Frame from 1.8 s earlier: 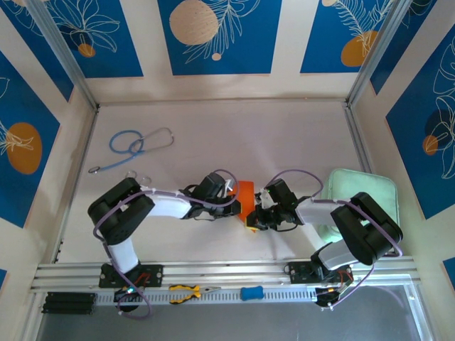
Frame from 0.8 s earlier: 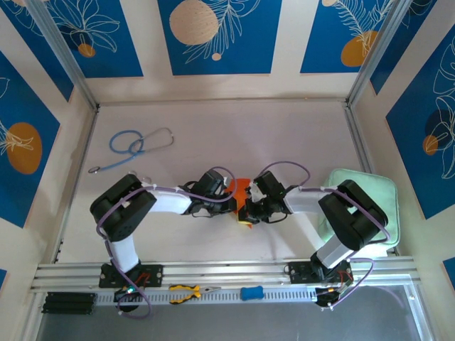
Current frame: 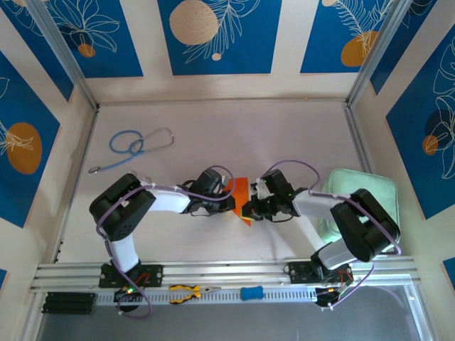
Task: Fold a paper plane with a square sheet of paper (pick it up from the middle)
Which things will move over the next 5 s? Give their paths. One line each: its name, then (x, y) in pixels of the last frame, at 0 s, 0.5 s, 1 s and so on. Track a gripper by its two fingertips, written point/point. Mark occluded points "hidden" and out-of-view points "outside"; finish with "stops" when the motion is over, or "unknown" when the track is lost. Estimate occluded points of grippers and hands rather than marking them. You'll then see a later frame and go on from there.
orange folded paper: (237, 199) (237, 199) (237, 199) (237, 199) (237, 199) (236, 198) (235, 198) (232, 196) (228, 195) stops
robot's left gripper: (234, 206)/(234, 206) (234, 206)/(234, 206) (234, 206)/(234, 206) (234, 206)/(234, 206) (237, 205)/(237, 204) (231, 203)/(231, 203) (224, 200)/(225, 200) (212, 196)/(212, 196) (203, 189)/(204, 188) (199, 188)/(201, 187) (200, 190)/(207, 187)
robot's right gripper: (241, 215)/(242, 216) (247, 225)/(248, 225) (248, 220)/(249, 220) (242, 216)/(243, 216) (243, 216)/(243, 217) (243, 216)/(243, 216) (244, 216)/(244, 216) (244, 216)/(244, 217) (239, 212)/(240, 212) (236, 213)/(237, 213) (239, 203)/(242, 204)

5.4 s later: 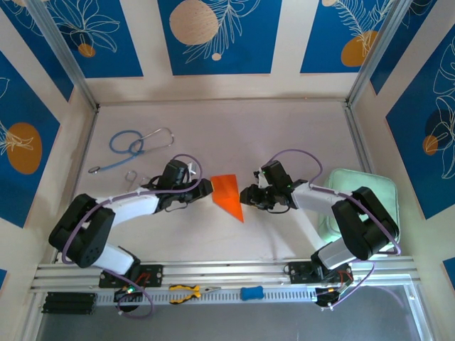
robot's left gripper: (204, 192)/(212, 189) (204, 194)/(213, 190) (205, 195)/(213, 191) (208, 197)/(217, 192) (214, 192)/(221, 187) (218, 188)/(218, 187) (213, 184)/(213, 184) (216, 186)/(218, 184) stops
robot's right gripper: (241, 200)/(248, 203) (239, 198)/(247, 200) (235, 199)/(239, 200) (237, 197)/(238, 197) (239, 196)/(240, 196) (240, 199)/(244, 200) (230, 212)/(239, 205) (227, 211)/(233, 202) (229, 207)/(233, 202) stops

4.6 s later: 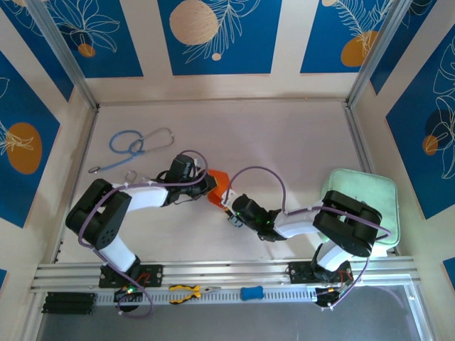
robot's left gripper: (217, 185)/(217, 185) (217, 186)/(217, 185) (217, 185)/(217, 185) (214, 186)/(219, 182) (205, 180)/(214, 174) (204, 182)/(212, 176) (206, 183)/(210, 180) (211, 186)/(211, 185) (216, 191)/(216, 190) (215, 195)/(215, 195) (215, 195)/(215, 195)

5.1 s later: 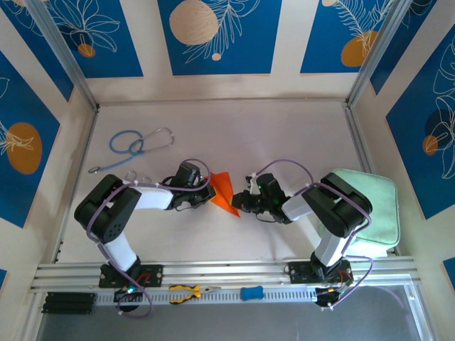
robot's left gripper: (215, 195)/(215, 195) (215, 191)/(215, 191) (224, 190)/(224, 190) (226, 188)/(227, 188) (227, 189)/(227, 188) stops
robot's right gripper: (231, 201)/(231, 202) (231, 201)/(231, 201) (231, 201)/(231, 201) (231, 201)/(232, 201) (232, 201)/(232, 201) (232, 201)/(232, 201) (231, 201)/(232, 201) (232, 203)/(234, 204) (234, 207)/(236, 208) (235, 210)/(237, 212) (236, 212)/(238, 213)

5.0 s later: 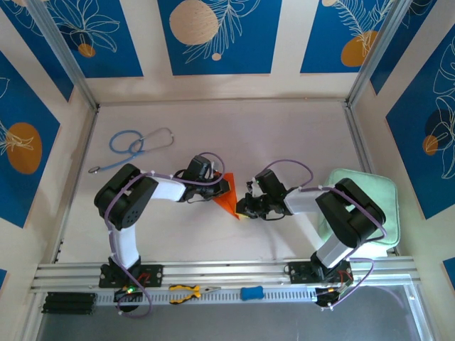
robot's right gripper: (236, 212)/(238, 213) (238, 214)/(239, 215) (239, 216)/(240, 217) (239, 217)/(241, 218) (240, 218)/(241, 219) (242, 220)/(244, 221) (231, 203)/(231, 203) (229, 206)/(230, 206) (232, 210)/(232, 210) (237, 217)/(238, 217) (240, 223)/(241, 223)

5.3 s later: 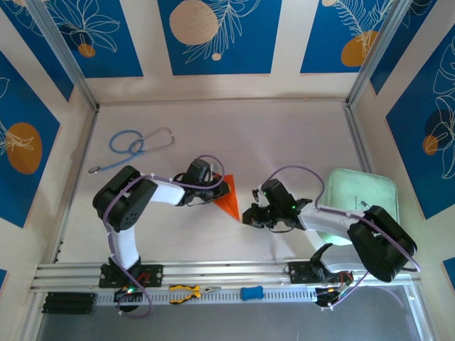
robot's right gripper: (243, 221)/(243, 221) (231, 201)/(231, 201) (232, 205)/(233, 205) (232, 202)/(233, 203) (230, 206)/(230, 206) stops

